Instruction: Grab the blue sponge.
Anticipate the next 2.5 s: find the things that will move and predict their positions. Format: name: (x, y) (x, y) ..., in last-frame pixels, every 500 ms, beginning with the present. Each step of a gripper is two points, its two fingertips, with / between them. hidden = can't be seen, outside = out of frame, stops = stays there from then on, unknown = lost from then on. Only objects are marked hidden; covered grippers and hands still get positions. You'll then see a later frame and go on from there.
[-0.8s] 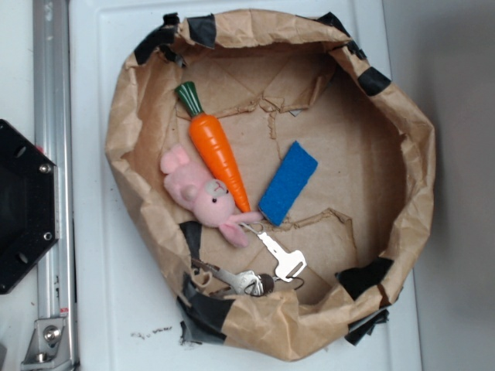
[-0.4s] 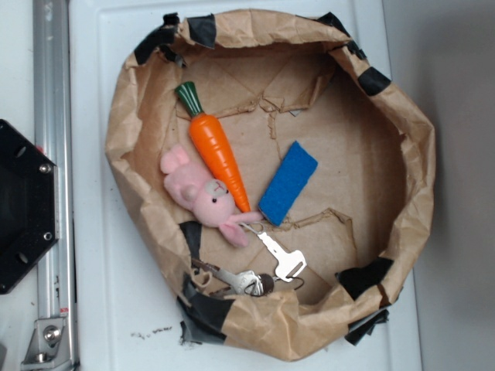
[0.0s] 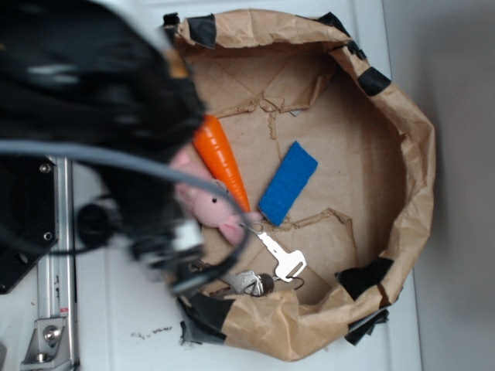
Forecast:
blue sponge: (288, 183) (288, 183) (288, 183) (288, 189) (268, 165) (249, 139)
orange toy carrot: (213, 145) (213, 145) (213, 145) (212, 147) (208, 149) (204, 150)
pink plush bunny: (203, 195) (203, 195) (203, 195) (204, 196) (196, 199) (187, 201)
black robot gripper: (101, 147)/(193, 193) (220, 137)/(336, 182) (254, 155)/(360, 193) (252, 171)/(324, 196) (240, 151)/(304, 176) (229, 128)/(290, 155)

